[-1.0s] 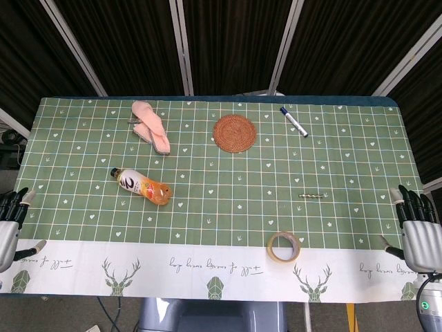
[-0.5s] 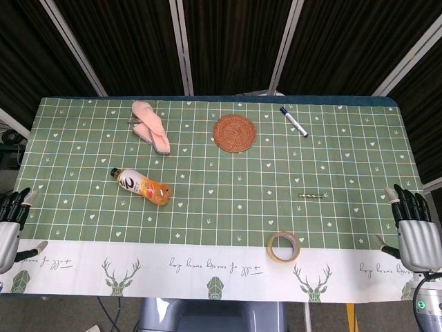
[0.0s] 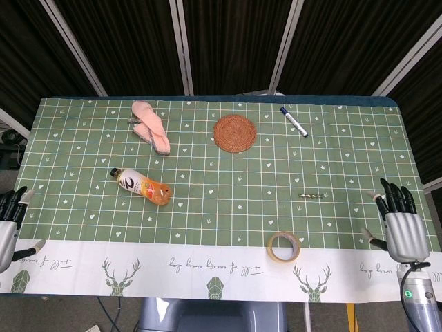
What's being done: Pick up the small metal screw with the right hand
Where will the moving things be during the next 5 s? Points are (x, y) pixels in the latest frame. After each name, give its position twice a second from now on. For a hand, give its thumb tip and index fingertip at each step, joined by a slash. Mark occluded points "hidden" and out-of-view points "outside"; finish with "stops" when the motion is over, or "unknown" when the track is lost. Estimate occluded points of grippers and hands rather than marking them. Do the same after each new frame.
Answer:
small metal screw: (311, 196) (311, 196) (311, 196) (311, 196) (311, 196) (311, 196) (309, 194) (299, 186) (286, 176) (278, 185) (278, 189)
left robot hand: (45, 241)/(34, 190) (44, 238)/(32, 187) (46, 238)/(33, 186) (46, 237)/(33, 186) (45, 236)/(32, 184) (45, 235)/(32, 184) (45, 235)/(32, 184) (44, 235)/(31, 184) (43, 235)/(30, 184) stops
right robot hand: (364, 229)/(367, 193) (321, 198)/(323, 178) (310, 196)/(312, 181) (303, 196)/(303, 185) (301, 197)/(301, 189) (301, 198)/(302, 191) (299, 196)/(300, 191) (291, 187)/(292, 182) (284, 177)/(284, 173) (277, 186)/(278, 182) (278, 191)/(279, 186)

